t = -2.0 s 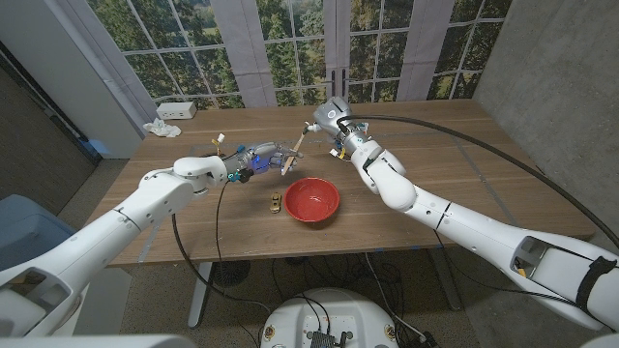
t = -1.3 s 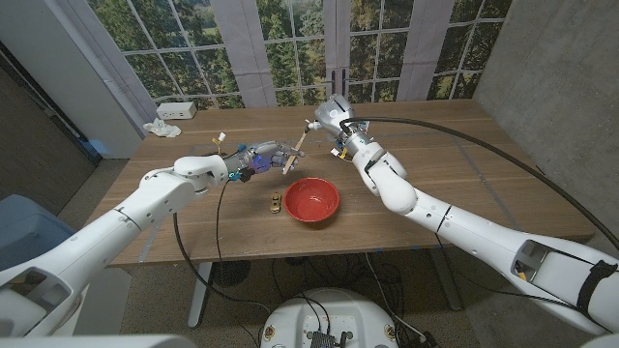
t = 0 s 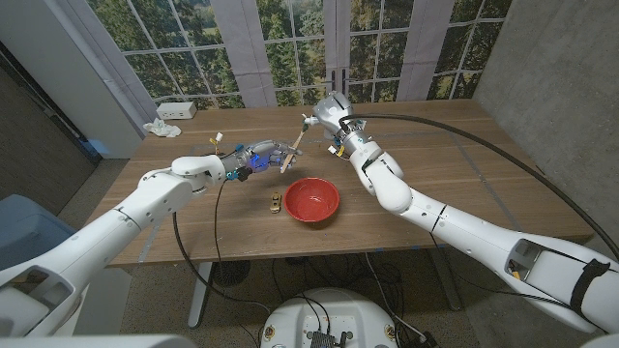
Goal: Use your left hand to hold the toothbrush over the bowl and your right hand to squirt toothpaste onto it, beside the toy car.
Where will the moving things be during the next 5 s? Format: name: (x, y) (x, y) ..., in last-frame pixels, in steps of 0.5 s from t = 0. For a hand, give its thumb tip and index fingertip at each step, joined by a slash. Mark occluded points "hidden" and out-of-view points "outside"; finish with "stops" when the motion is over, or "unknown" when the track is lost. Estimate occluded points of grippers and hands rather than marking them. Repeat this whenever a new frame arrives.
toothpaste tube: (332, 124) (330, 124) (331, 125) (334, 125) (337, 123) (340, 123) (341, 123) (342, 122) (343, 123) (347, 126) (351, 129)
right robot hand: (325, 126)/(319, 119) (324, 126)/(318, 120) (325, 127)/(319, 121) (327, 127)/(321, 121) (330, 125)/(325, 118) (333, 125)/(330, 116) (335, 125)/(333, 115) (336, 124)/(335, 114) (337, 124)/(337, 114) (341, 125)/(343, 115) (346, 127)/(348, 117)

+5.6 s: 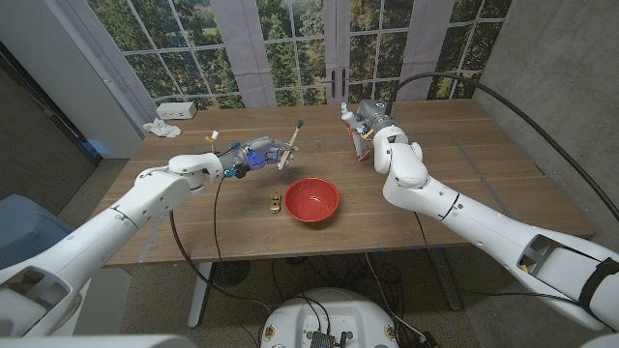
wooden toothbrush: (290, 145) (293, 146) (295, 147) (296, 149) (297, 150) (297, 151) (299, 155) (301, 162) (304, 167) (308, 171) (310, 175)
toothpaste tube: (355, 132) (362, 140) (370, 147) (373, 153) (374, 157) (376, 169) stops
left robot hand: (285, 152)/(297, 149) (288, 153)/(300, 150) (291, 154)/(303, 152) (292, 156)/(304, 153) (292, 157)/(305, 154) (292, 159)/(306, 156) (294, 164)/(307, 161) (295, 169)/(307, 167) (298, 172)/(310, 173) (301, 175)/(312, 177) (303, 178)/(315, 182)
right robot hand: (351, 129)/(355, 119) (359, 135)/(363, 126) (367, 143)/(372, 133) (372, 148)/(376, 138) (374, 153)/(380, 143) (376, 156)/(384, 146) (377, 156)/(386, 145) (377, 150)/(389, 141) (378, 147)/(389, 138) stops

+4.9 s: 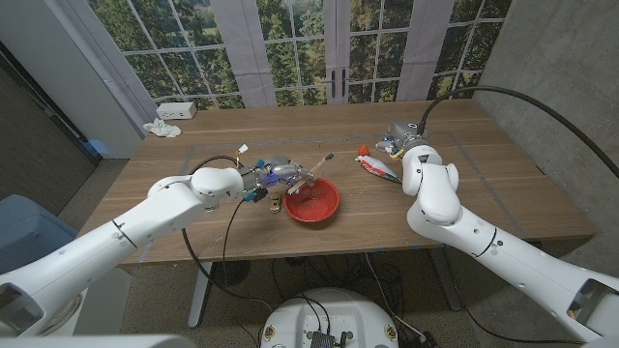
wooden toothbrush: (310, 174) (310, 178) (310, 182) (308, 186) (308, 190) (308, 191) (310, 193) stops
left robot hand: (303, 178)/(314, 181) (303, 180)/(315, 184) (302, 183)/(314, 188) (301, 186)/(311, 193) (301, 189)/(309, 197) (302, 192)/(309, 199) (305, 193)/(312, 196) (309, 185)/(312, 183) (311, 173)/(307, 164) (310, 161)/(303, 148) (303, 149)/(298, 135)
right robot hand: (375, 146)/(385, 137) (375, 146)/(384, 138) (374, 147)/(383, 138) (374, 148)/(382, 140) (373, 150)/(382, 141) (371, 151)/(381, 142) (370, 150)/(379, 142) (368, 149)/(377, 140) (367, 148)/(376, 139) (368, 146)/(375, 136) (375, 140)/(374, 130)

